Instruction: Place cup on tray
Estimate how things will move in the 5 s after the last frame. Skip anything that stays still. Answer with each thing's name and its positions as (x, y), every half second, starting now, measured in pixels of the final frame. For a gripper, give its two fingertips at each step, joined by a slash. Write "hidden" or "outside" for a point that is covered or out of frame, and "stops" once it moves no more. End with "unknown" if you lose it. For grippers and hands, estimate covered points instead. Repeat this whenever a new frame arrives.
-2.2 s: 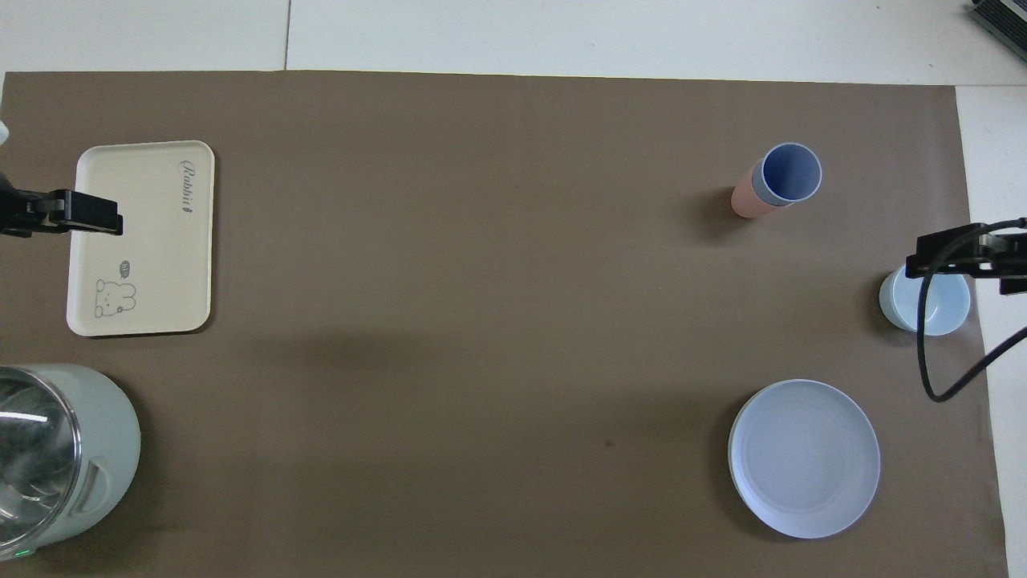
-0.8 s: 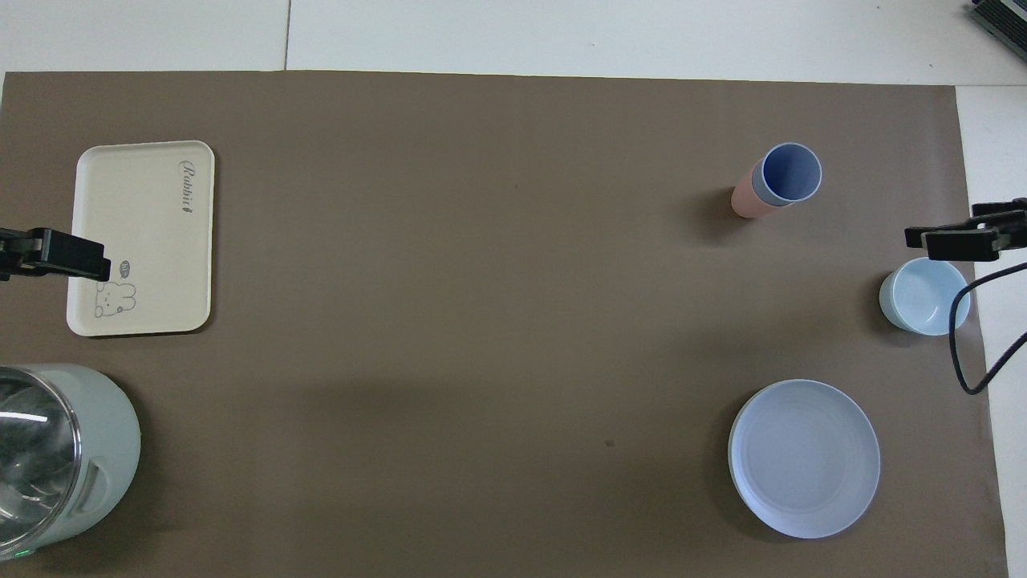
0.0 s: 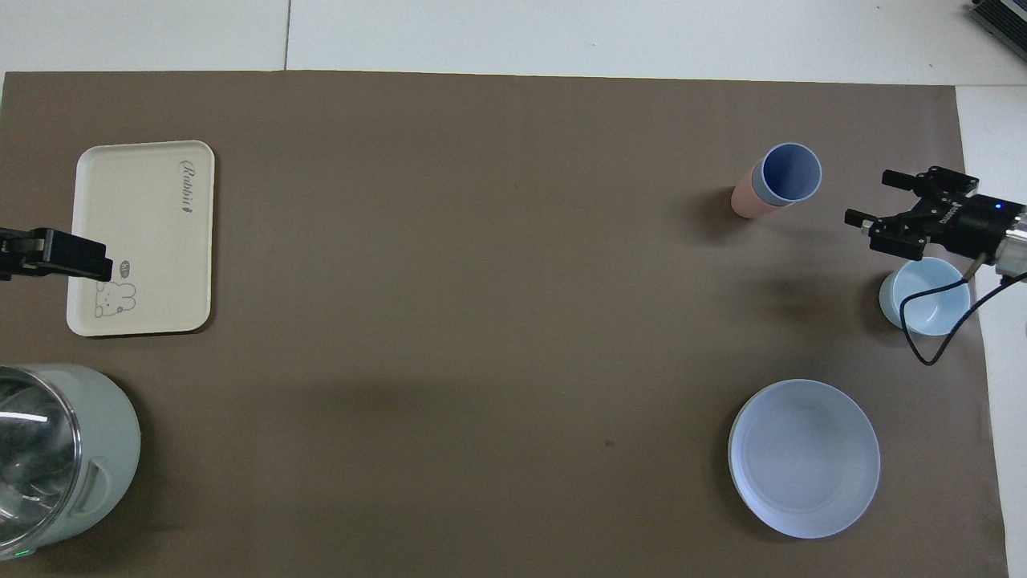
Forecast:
blue cup: (780, 178) (780, 178) (780, 178) (780, 178) (779, 177) (779, 174) (780, 149) (779, 137) (759, 159) (695, 194) (654, 211)
pink cup: (767, 189) (767, 189) (767, 189) (767, 189) (765, 188) (766, 185) (772, 164) (774, 155) (764, 174) (710, 206) (674, 223)
robot's left gripper: (100, 271)/(5, 270) (99, 271)/(5, 270) (97, 271)/(3, 270) (98, 271)/(3, 270) (101, 266)/(8, 265) (107, 267)/(14, 266) (121, 261)/(31, 260) (233, 214)/(170, 234) (429, 172)/(388, 207) (544, 139)/(512, 170) (609, 165)/(575, 191)
robot's right gripper: (884, 177)/(849, 214) (822, 183)/(789, 219) (792, 178)/(758, 212) (780, 173)/(746, 207) (785, 170)/(748, 204) (773, 164)/(740, 194) (782, 143)/(746, 176) (788, 132)/(750, 174) (797, 158)/(759, 208) (715, 184)/(676, 236) (685, 201)/(647, 256)

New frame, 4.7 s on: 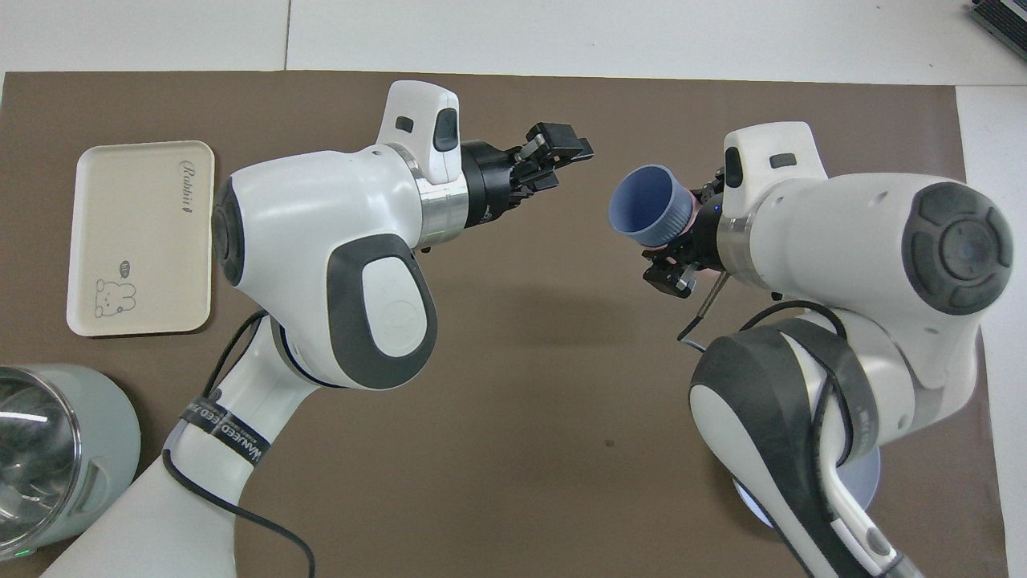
blue cup: (658, 209) (652, 212) (653, 215) (643, 211) (582, 171) (240, 148) (79, 180) (94, 186) (98, 197) (104, 202) (105, 202)
pink cup: (677, 220) (672, 225) (672, 228) (671, 231) (669, 228) (733, 181) (764, 164) (768, 185) (771, 194) stops
robot's left gripper: (580, 146)/(549, 174) (623, 183)/(588, 207) (636, 232)/(627, 237) (617, 227)/(611, 230) (454, 160)/(449, 163) (181, 151)/(175, 153) (27, 186)/(21, 188) (61, 187)/(56, 189) (64, 202)/(59, 203) (72, 204)/(62, 206) (85, 189)/(32, 203)
robot's right gripper: (692, 197)/(653, 250) (686, 201)/(648, 255) (686, 206)/(649, 260) (681, 207)/(644, 262) (693, 200)/(654, 254) (753, 160)/(706, 202) (776, 144)/(737, 177) (777, 168)/(741, 197) (782, 179)/(748, 209) (796, 165)/(755, 200) (826, 154)/(782, 195)

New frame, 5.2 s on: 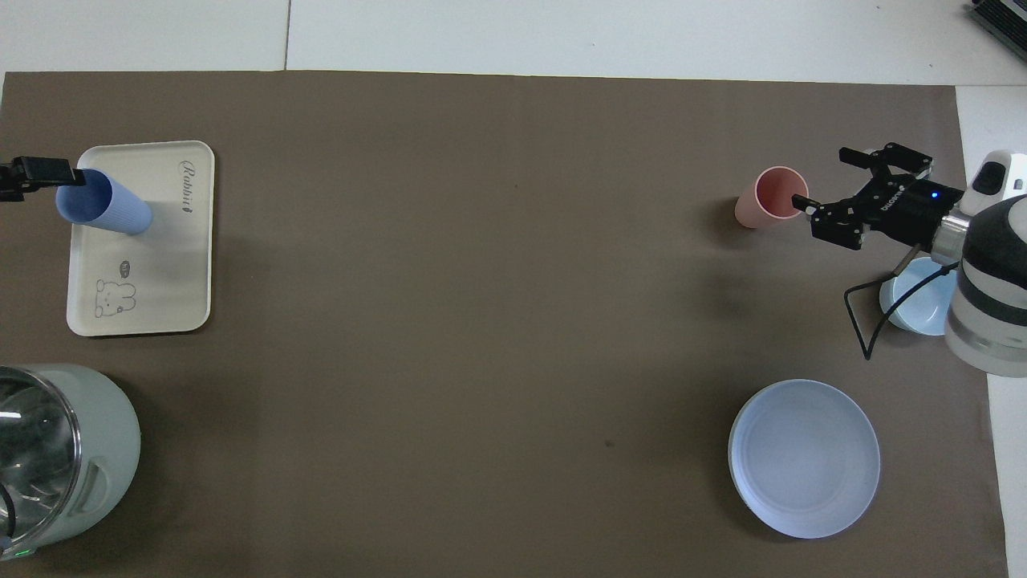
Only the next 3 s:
robot's left gripper: (77, 178)/(19, 194) (61, 191)/outside (110, 208)/(21, 196) (93, 237)/(1, 227) (116, 229)/(26, 220) (171, 245)/(84, 238) (172, 250)/(83, 246)
robot's right gripper: (836, 154)/(791, 197) (868, 161)/(818, 208) (875, 208)/(808, 239) (888, 266)/(809, 268) (986, 284)/(898, 273) (980, 285)/(893, 274) (989, 283)/(898, 276)

